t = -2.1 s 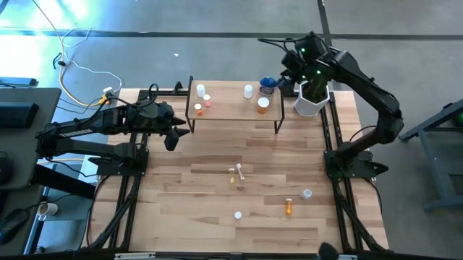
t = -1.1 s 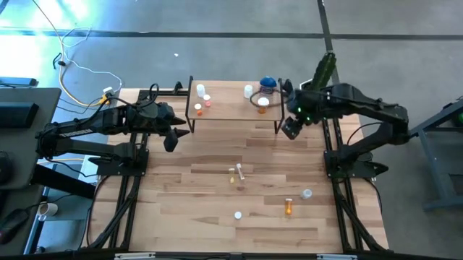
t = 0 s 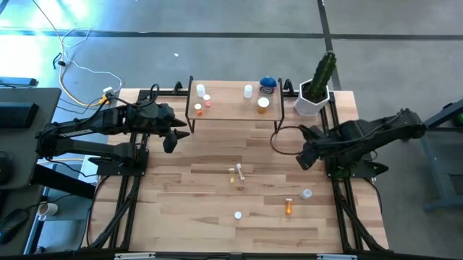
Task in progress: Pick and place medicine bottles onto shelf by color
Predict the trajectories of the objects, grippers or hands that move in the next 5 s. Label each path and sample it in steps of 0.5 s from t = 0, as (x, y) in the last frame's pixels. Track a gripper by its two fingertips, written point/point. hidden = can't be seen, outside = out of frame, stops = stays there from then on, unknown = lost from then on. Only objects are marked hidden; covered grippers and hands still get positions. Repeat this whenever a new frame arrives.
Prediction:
white labeled medicine bottle: (306, 194) (306, 194) (306, 194) hidden hidden hidden (273, 172) (267, 153) (264, 123) (269, 95) (268, 84)
robot's right gripper: (301, 158)/(310, 151) (303, 179)/(312, 173) (306, 189)/(315, 183) (304, 194)/(313, 187) (304, 197)/(311, 192) (303, 197)/(308, 193) (284, 183)/(288, 180) (268, 153)/(272, 150) (266, 125)/(271, 122) (271, 95)/(275, 92) (270, 80)/(275, 77)

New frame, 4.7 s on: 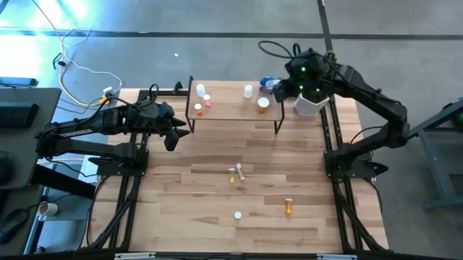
white labeled medicine bottle: (272, 84) (265, 83) (254, 92) (243, 105) (244, 109) (245, 111) (245, 111) (245, 111) (239, 111) (233, 113) (226, 114)
robot's left gripper: (186, 125)/(190, 132) (186, 125)/(190, 132) (191, 119)/(195, 127) (217, 112)/(220, 122) (235, 107)/(238, 117) (245, 107)/(248, 117) (246, 110)/(248, 116) (245, 110)/(247, 117) (238, 110)/(240, 116) (225, 117)/(228, 123) (225, 113)/(230, 118)
robot's right gripper: (274, 87)/(279, 84) (268, 81)/(273, 78) (256, 96)/(258, 92) (247, 108)/(249, 103) (247, 111)/(249, 107) (248, 114)/(249, 109) (249, 115)/(250, 110) (248, 115)/(251, 109) (250, 99)/(253, 90) (254, 91)/(258, 81) (254, 91)/(258, 81)

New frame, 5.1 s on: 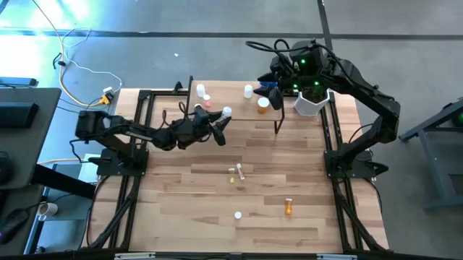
robot's left gripper: (227, 113)/(231, 118) (227, 109)/(232, 114) (225, 106)/(230, 110) (223, 105)/(229, 109) (223, 105)/(229, 109) (222, 106)/(228, 110) (224, 107)/(231, 112) (223, 107)/(232, 112) (221, 102)/(230, 107) (221, 97)/(229, 104) (222, 121)/(224, 132)

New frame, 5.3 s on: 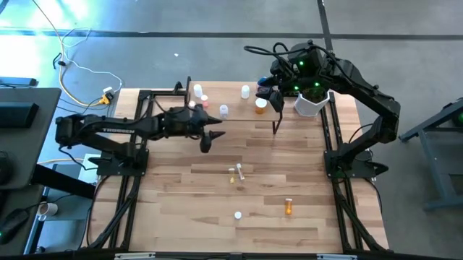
white labeled medicine bottle: (224, 112) (224, 110) (223, 104) (221, 97) stops
pink medicine bottle with white cap: (205, 101) (205, 101) (205, 101) hidden hidden hidden (215, 103) hidden hidden hidden hidden
robot's left gripper: (222, 123)/(225, 133) (223, 117)/(227, 126) (228, 110)/(233, 119) (225, 101)/(231, 108) (227, 103)/(233, 111) (223, 102)/(229, 110) (207, 91)/(211, 102) (212, 94)/(213, 106) (213, 98)/(215, 108) stops

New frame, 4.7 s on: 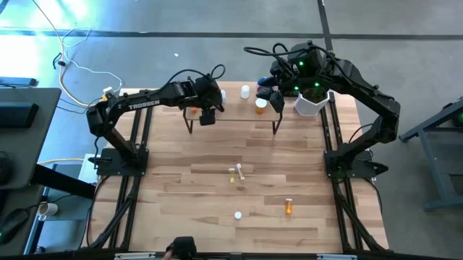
pink medicine bottle with white cap: hidden hidden hidden hidden (225, 100) (238, 84) (242, 88) stops
robot's left gripper: (214, 98)/(215, 109) (214, 101)/(215, 110) (214, 104)/(215, 110) (215, 106)/(215, 109) (226, 99)/(228, 102) (241, 83)/(243, 87) (246, 84)/(248, 88) (245, 85)/(247, 89) stops
robot's right gripper: (257, 96)/(261, 85) (257, 96)/(261, 86) (257, 96)/(261, 86) (257, 96)/(261, 86) (252, 89)/(256, 79) (249, 82)/(253, 72) (248, 79)/(252, 69) (245, 83)/(251, 76) (241, 86)/(247, 79) (237, 91)/(243, 84) (239, 89)/(242, 86)

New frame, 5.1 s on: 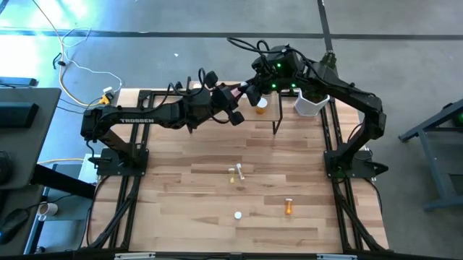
pink medicine bottle with white cap: (239, 89) (239, 89) (243, 87) (246, 90) hidden hidden hidden hidden (247, 105) stops
robot's left gripper: (242, 84)/(245, 89) (241, 84)/(245, 90) (236, 83)/(243, 93) (228, 78)/(235, 88) (212, 71)/(221, 81) (198, 66)/(207, 75) (198, 68)/(206, 78) (198, 69)/(207, 79) (198, 78)/(206, 88) (191, 81)/(198, 91) (181, 99)/(186, 110)
robot's right gripper: (239, 89)/(242, 86) (239, 90)/(242, 87) (242, 86)/(245, 83) (247, 88)/(250, 85) (242, 101)/(244, 97) (240, 104)/(243, 100) (241, 107)/(244, 103) (241, 108)/(245, 102) (241, 104)/(246, 97) (245, 103)/(250, 97) (254, 124)/(260, 118)

